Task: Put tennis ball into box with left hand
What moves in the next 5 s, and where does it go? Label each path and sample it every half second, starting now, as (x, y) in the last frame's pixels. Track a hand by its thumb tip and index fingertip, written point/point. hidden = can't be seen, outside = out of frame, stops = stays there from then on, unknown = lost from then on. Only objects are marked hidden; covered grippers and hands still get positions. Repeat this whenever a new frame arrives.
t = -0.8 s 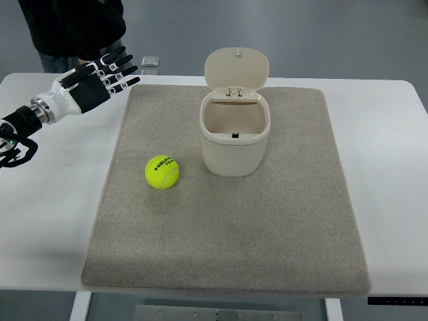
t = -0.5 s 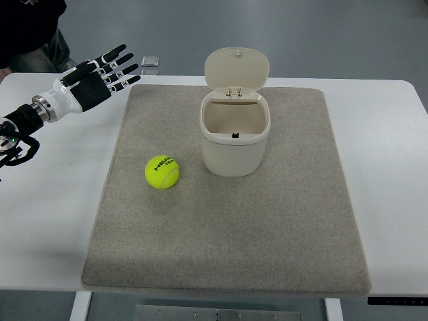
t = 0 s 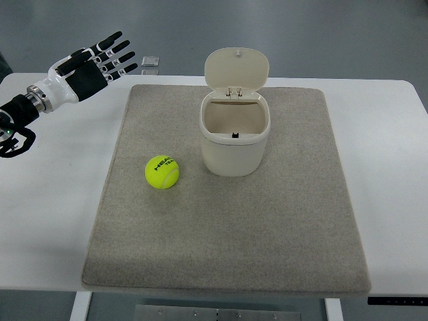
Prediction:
yellow tennis ball: (162, 172) (162, 172) (162, 172) (162, 172) (162, 172) (162, 172) (162, 171) (147, 145) (141, 114) (190, 101) (221, 106)
black and white robot hand: (114, 41)/(122, 33) (131, 64)/(126, 31) (111, 115)/(123, 62) (117, 159)/(151, 107) (142, 187)/(186, 145) (150, 193)/(197, 158) (153, 189)/(186, 168) (137, 162)/(169, 144) (130, 132)/(165, 114) (177, 117)/(215, 103) (207, 120)/(244, 109)

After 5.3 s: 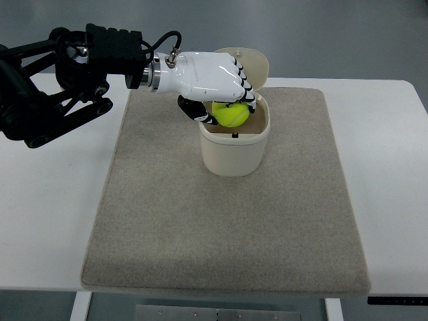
yellow tennis ball: (231, 109) (248, 128) (238, 132) stops
black and white robot hand: (217, 124)/(253, 112) (217, 129)/(271, 112) (184, 139)/(245, 108) (155, 130)/(187, 69) (159, 85)/(161, 26) (140, 64)/(135, 31) (121, 54)/(127, 41) (103, 54)/(115, 50) (93, 47)/(104, 46) (104, 49)/(112, 45) (114, 53)/(121, 47)

